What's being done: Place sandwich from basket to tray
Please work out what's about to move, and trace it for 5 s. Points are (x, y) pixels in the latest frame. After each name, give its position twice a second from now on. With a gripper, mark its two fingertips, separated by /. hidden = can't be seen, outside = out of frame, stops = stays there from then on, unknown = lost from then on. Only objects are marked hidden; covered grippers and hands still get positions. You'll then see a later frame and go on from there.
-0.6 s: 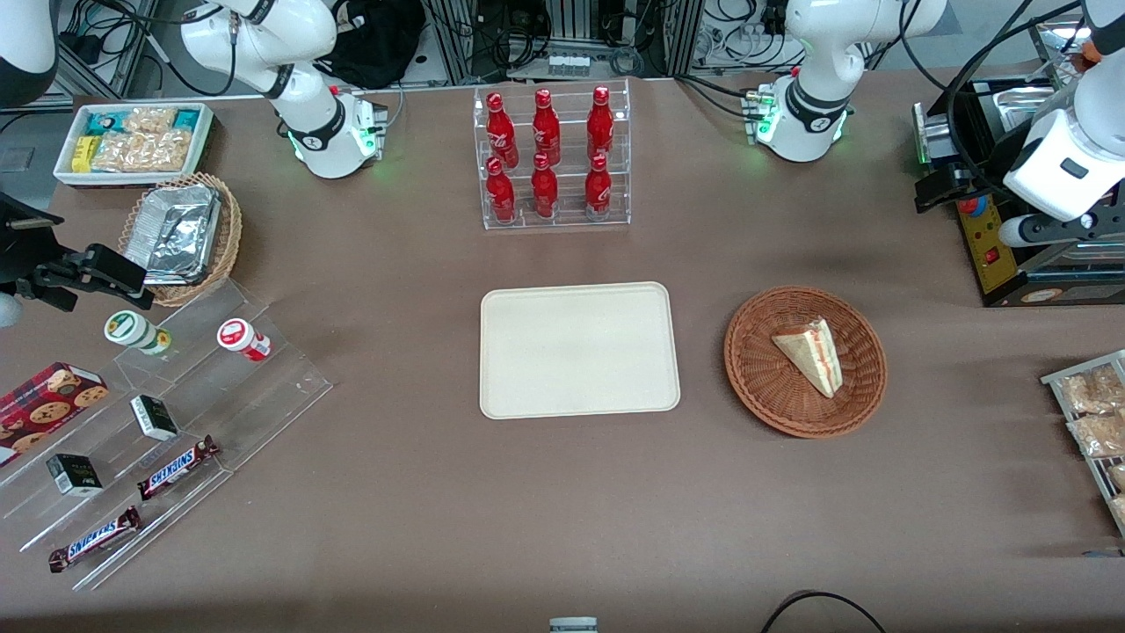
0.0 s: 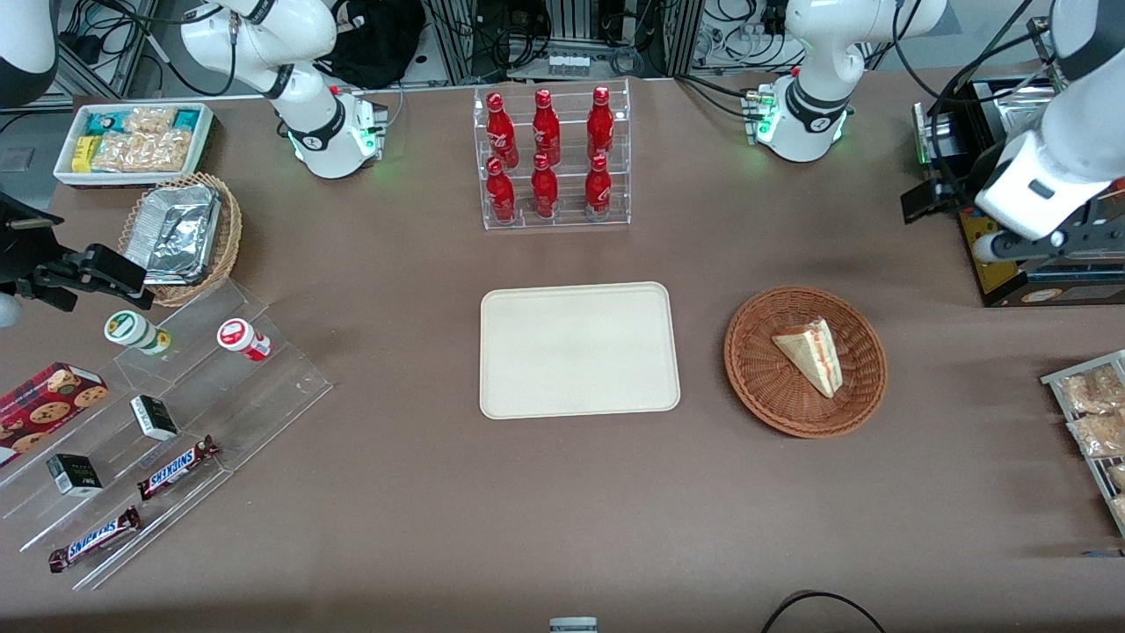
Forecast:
triangular wrapped sandwich: (810, 353) (810, 353) (810, 353) (810, 353) (810, 353) (810, 353) (811, 353) (813, 351) (800, 343) (750, 338) (651, 344)
gripper: (908, 219)/(977, 211) (868, 269)/(928, 263) (842, 294)/(896, 287) (822, 310)/(870, 290) (814, 328)/(847, 294) (806, 343)/(837, 308) (797, 355)/(827, 322) (802, 343)/(816, 328) (814, 320)/(820, 315) (744, 307)/(751, 305) (649, 312)/(657, 310)

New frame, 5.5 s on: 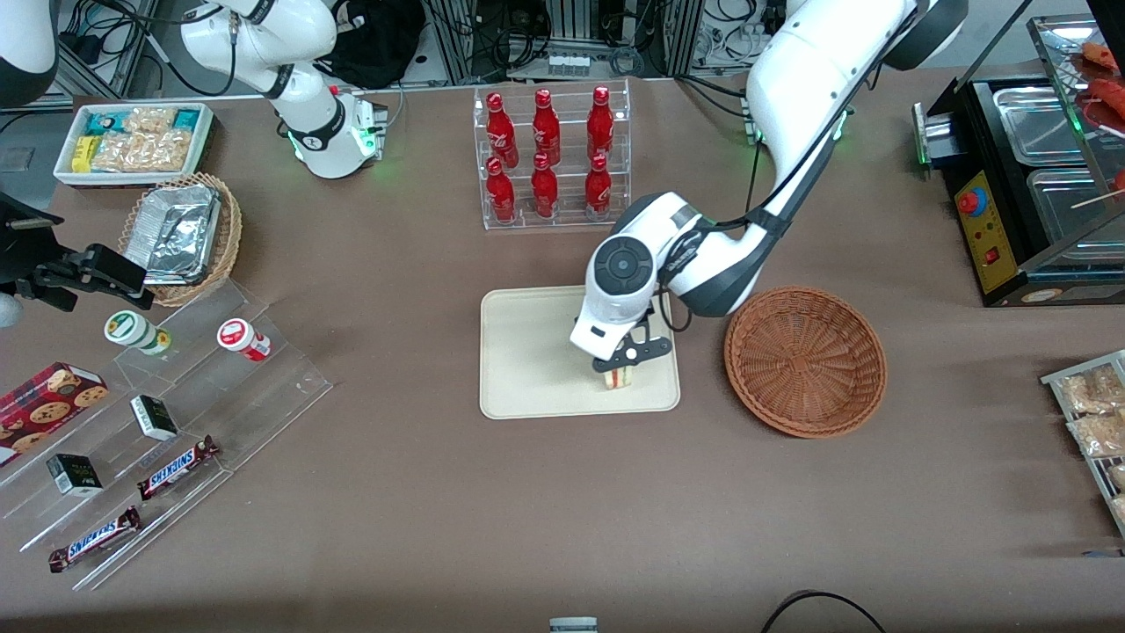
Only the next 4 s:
triangular wrapped sandwich: (613, 355) (600, 356) (587, 357) stops
gripper: (608, 329)/(615, 327) (583, 331)/(590, 330) (573, 339)/(595, 333) (588, 326)/(638, 311) (664, 340)/(716, 320) (707, 337)/(760, 318) (763, 318)/(821, 300) (863, 273)/(930, 263) (912, 234)/(983, 227)

